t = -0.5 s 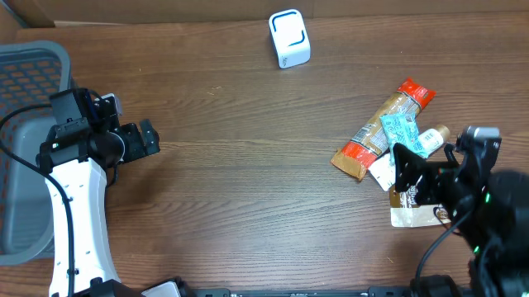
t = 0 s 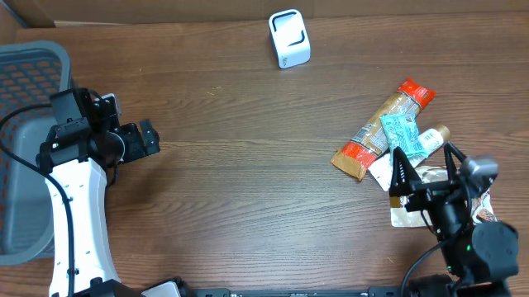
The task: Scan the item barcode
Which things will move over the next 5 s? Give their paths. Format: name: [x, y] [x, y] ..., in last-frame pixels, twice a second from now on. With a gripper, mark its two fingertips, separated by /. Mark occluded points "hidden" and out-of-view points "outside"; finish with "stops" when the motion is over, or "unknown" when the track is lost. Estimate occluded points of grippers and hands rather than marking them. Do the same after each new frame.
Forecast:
left gripper: [116, 132]/[146, 122] [116, 132]/[146, 122] [116, 132]/[146, 122] [116, 132]/[146, 122] [116, 132]/[146, 122] [116, 132]/[146, 122] [113, 117]/[157, 107] [120, 110]/[176, 106] [137, 133]/[197, 137] [150, 162]/[205, 166] [158, 169]/[209, 174]
right gripper: [397, 148]/[448, 143] [391, 155]/[440, 150] [386, 163]/[433, 158] [382, 169]/[427, 164] stops

